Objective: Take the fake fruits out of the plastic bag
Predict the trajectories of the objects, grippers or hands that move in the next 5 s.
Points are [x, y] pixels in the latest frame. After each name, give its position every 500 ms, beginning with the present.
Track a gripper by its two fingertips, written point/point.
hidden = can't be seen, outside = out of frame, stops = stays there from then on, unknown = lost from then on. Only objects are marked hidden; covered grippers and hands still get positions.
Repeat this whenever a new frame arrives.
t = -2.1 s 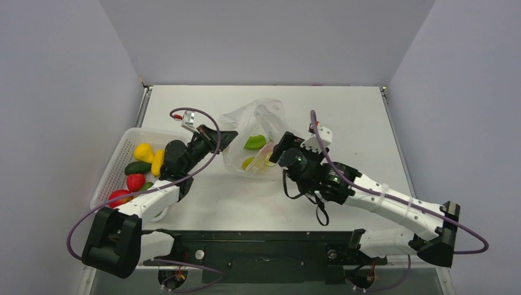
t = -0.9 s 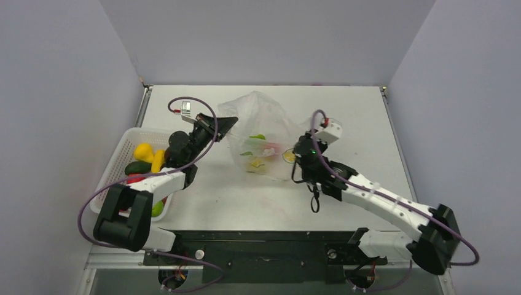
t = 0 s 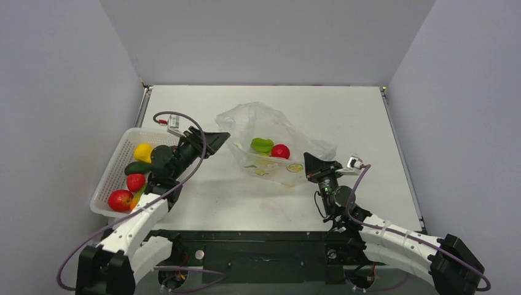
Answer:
translucent plastic bag: [270, 143] [264, 144] [266, 144] [267, 145] [270, 145] [276, 148] stops
robot's left gripper: [223, 135]/[228, 133] [217, 149]/[230, 151] [221, 145]/[240, 150] [262, 134]/[277, 142] [269, 146]/[283, 153] [260, 150]/[280, 155] [256, 158]/[278, 165] [259, 167]/[278, 174] [267, 163]/[276, 166] [267, 152]/[285, 160] [267, 159]/[285, 167]

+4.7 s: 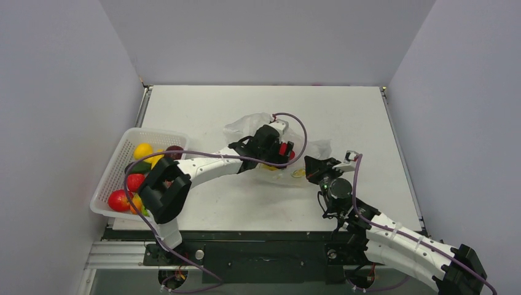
yellow starfruit: [272, 164] [273, 162] [275, 160] [280, 152] [279, 149] [270, 131] hidden [142, 154] stops
robot's left gripper: [267, 154]/[287, 162] [270, 156]/[287, 163] [274, 156]/[282, 159] [275, 147]/[284, 151] [275, 149]/[283, 152] [269, 129]/[278, 132] [193, 119]/[204, 121] [155, 147]/[165, 145] [141, 148]/[167, 140] [175, 136]/[200, 135] [259, 149]/[275, 167]
robot's right gripper: [306, 156]/[307, 157] [307, 156]/[308, 156] [306, 157]/[308, 157] [307, 157]/[308, 158] [308, 157]/[309, 158] [308, 157]/[309, 158] [308, 158]/[309, 158] [307, 158]/[308, 159] [307, 159]/[308, 160] [305, 160]/[307, 160] [296, 175]/[297, 175]

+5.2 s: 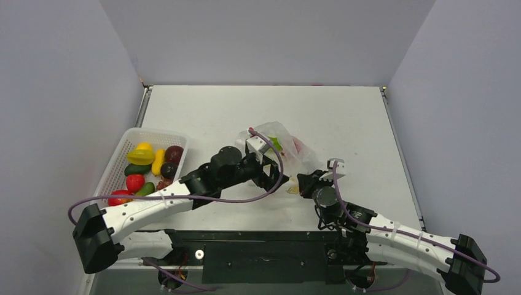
translucent plastic bag: [281, 158] [279, 154] [276, 149] [274, 146] [278, 144] [277, 148] [275, 152] [270, 146] [261, 154] [263, 157] [267, 154]
round red fruit: [295, 147] [293, 148] [291, 149] [290, 144] [294, 135] [292, 137] [291, 139] [287, 143] [279, 162] [278, 161] [281, 155]
green starfruit: [274, 144] [272, 142] hidden hidden hidden hidden hidden [273, 137] [266, 147] [261, 146] [264, 143]
robot's left gripper: [272, 161]/[288, 176] [272, 159]/[289, 171] [267, 145]/[281, 162] [268, 136]/[282, 154] [268, 134]/[280, 151] [265, 144]/[270, 150] [272, 152]/[274, 154] [270, 153]/[278, 159] [254, 171]/[268, 175] [269, 160]/[286, 165] [271, 160]/[290, 166]
robot's right gripper: [299, 174]/[300, 174] [302, 174]/[304, 174] [307, 158]/[309, 158] [300, 154]/[301, 154] [298, 153]/[299, 153] [296, 154]/[297, 155] [294, 171]/[295, 172] [303, 159]/[304, 159] [282, 173]/[283, 172] [290, 166]/[292, 166] [295, 164]/[297, 164]

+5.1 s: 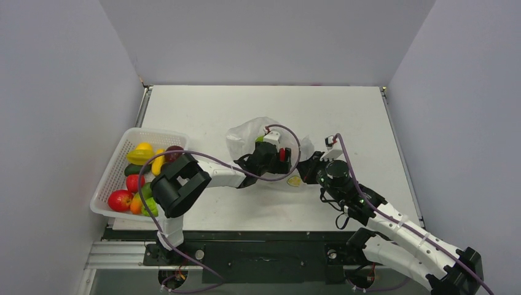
translucent plastic bag: [268, 154] [271, 151] [272, 151] [272, 152] [272, 152] [272, 152] [272, 152] [272, 152] [273, 157] [279, 163] [281, 165]
round red fruit: [282, 155] [282, 151] [281, 154] [270, 156] [257, 153] hidden hidden hidden [149, 174] stops
green starfruit: [265, 143] [275, 142] [276, 141] [275, 141] [275, 141] [275, 141] [275, 141] [275, 141] [275, 142] [276, 147] [276, 150]
robot's left gripper: [272, 159]/[291, 164] [281, 153]/[293, 156] [278, 156]/[291, 159] [263, 159]/[275, 165] [215, 147]/[231, 153] [148, 165]/[166, 161] [143, 169]/[160, 163] [136, 170]/[163, 158] [181, 154]/[205, 155] [261, 170]/[274, 189] [283, 172]/[302, 192]
robot's right gripper: [296, 164]/[297, 164] [297, 163]/[298, 163] [297, 163]/[298, 163] [299, 164]/[300, 164] [300, 165]/[301, 165] [300, 166]/[301, 166] [300, 165]/[302, 166] [300, 166]/[301, 166] [299, 166]/[300, 166] [296, 187]/[297, 187] [297, 181]/[298, 181]

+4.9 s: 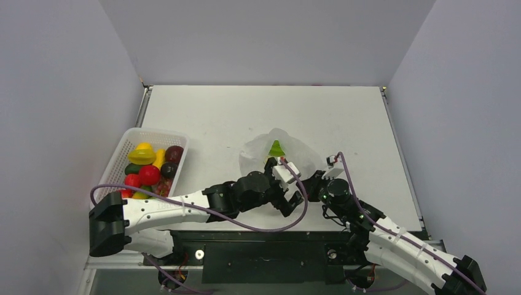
translucent plastic bag: [282, 165] [278, 165] [277, 164] [274, 166] [271, 167] [271, 172] [270, 172] [268, 171] [266, 172] [262, 176] [262, 172]
green starfruit: [277, 150] [273, 150] [278, 146] [279, 147] [280, 148] [282, 149] [284, 150] [286, 150] [287, 156] [287, 171] hidden
robot's left gripper: [286, 176]/[303, 199] [268, 162]/[289, 161] [272, 168]/[283, 160] [268, 169]/[281, 163] [261, 174]/[277, 171] [257, 172]/[273, 169] [257, 173]/[272, 170] [254, 174]/[270, 171] [248, 180]/[264, 174] [247, 186]/[262, 178] [263, 179]/[277, 172]
robot's right gripper: [297, 183]/[298, 183] [298, 181]/[299, 181] [301, 177]/[302, 177] [300, 176]/[317, 176] [312, 150]/[332, 148] [291, 199]/[296, 198] [285, 167]/[304, 164] [275, 177]/[292, 172] [274, 172]/[275, 172] [276, 180]/[277, 179] [274, 175]/[275, 175]

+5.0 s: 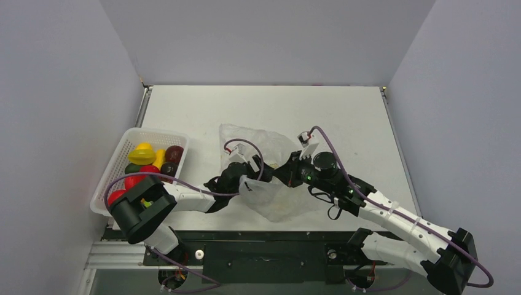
translucent plastic bag: [262, 171] [257, 177] [263, 177] [269, 177] [240, 175] [220, 177] [227, 178] [233, 178] [237, 177] stops
green starfruit: hidden [281, 187] hidden hidden hidden [242, 208] [245, 205] [244, 182] hidden [252, 166] [250, 163]
robot's left gripper: [265, 178]/[278, 171] [268, 178]/[282, 172] [279, 187]/[297, 187] [273, 186]/[290, 185] [253, 177]/[271, 174] [238, 179]/[257, 176] [237, 180]/[258, 179] [238, 178]/[260, 179] [225, 173]/[248, 171] [232, 179]/[246, 177] [243, 173]/[250, 173]
robot's right gripper: [272, 172]/[273, 172] [247, 166]/[248, 165] [268, 182]/[269, 181] [282, 180]/[283, 179] [248, 157]/[249, 157] [261, 179]/[262, 178] [264, 182]/[265, 181] stops

